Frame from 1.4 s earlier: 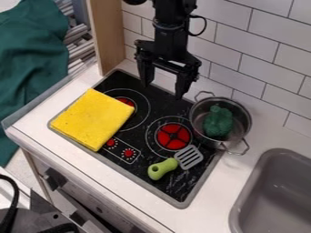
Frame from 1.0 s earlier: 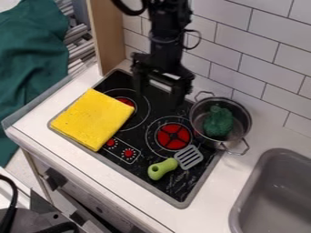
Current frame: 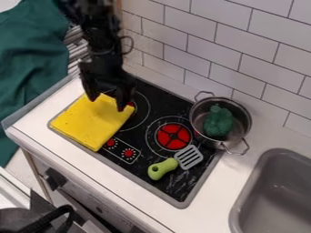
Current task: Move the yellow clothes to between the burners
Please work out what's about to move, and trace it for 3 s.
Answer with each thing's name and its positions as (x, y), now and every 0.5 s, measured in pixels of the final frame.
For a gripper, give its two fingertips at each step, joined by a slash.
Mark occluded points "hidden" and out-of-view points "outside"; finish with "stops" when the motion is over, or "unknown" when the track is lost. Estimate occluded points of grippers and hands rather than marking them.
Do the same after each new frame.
yellow folded cloth: (92, 119) (92, 119) (93, 117) (105, 107) (123, 104) (142, 102) (154, 101)
black robot gripper: (92, 101)/(121, 111) (80, 111)/(106, 119) (78, 113)/(104, 121) (90, 105)/(116, 114) (108, 101)/(134, 110) (126, 98)/(153, 107) (138, 97)/(164, 106)

